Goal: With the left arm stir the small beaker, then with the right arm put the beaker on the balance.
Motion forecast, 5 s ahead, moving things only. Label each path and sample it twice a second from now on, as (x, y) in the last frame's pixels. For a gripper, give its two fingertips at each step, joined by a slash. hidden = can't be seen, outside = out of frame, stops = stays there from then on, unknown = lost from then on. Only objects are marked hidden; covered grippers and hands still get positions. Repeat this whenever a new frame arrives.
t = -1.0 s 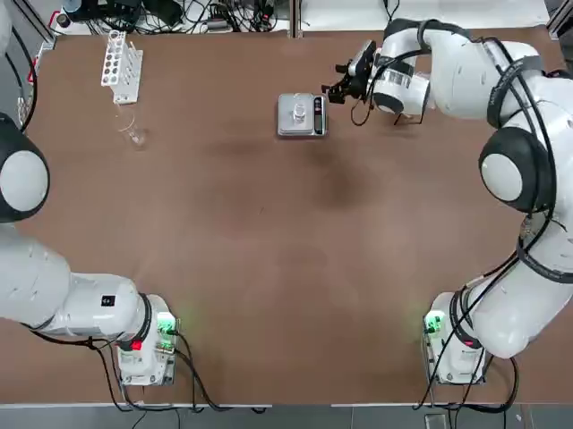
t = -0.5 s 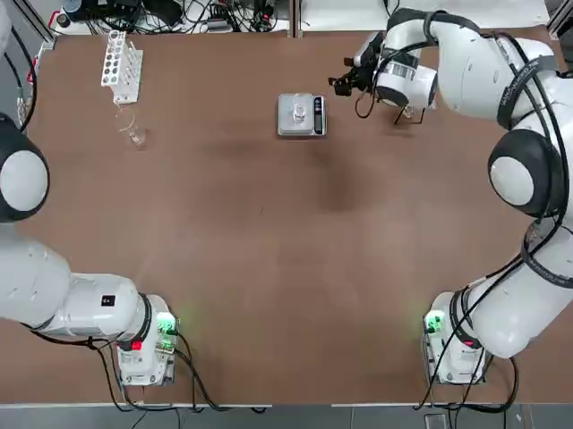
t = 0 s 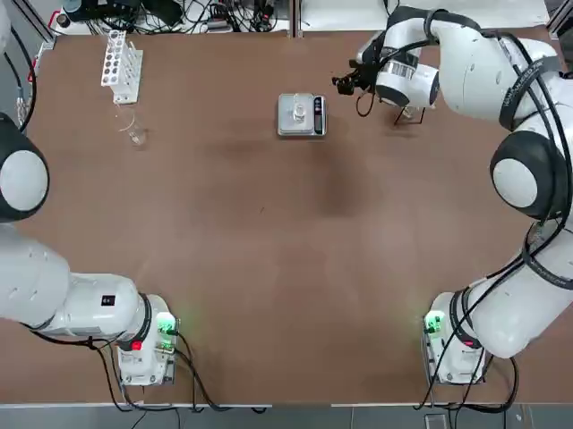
right gripper: (332, 80)/(338, 89) (330, 75)/(337, 84) (330, 60)/(337, 67) (330, 45)/(338, 49) (330, 35)/(337, 35) (330, 28)/(335, 24) (335, 22)/(338, 15) (348, 18)/(349, 7) (397, 18)/(376, 8) (447, 14)/(415, 6) (477, 8)/(443, 4)

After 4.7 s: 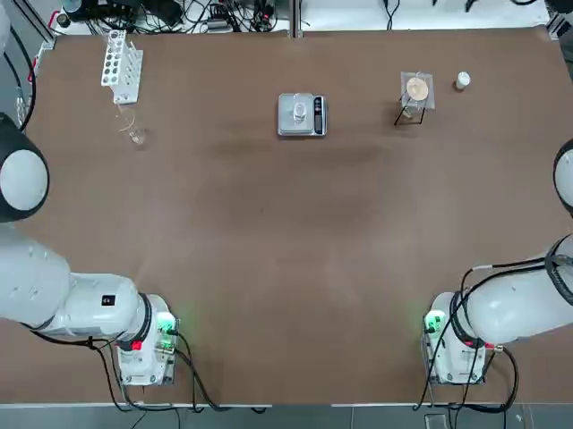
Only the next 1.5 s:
right gripper: (467, 11)/(433, 4) (484, 7)/(450, 4) (498, 7)/(464, 7) (500, 15)/(467, 14)

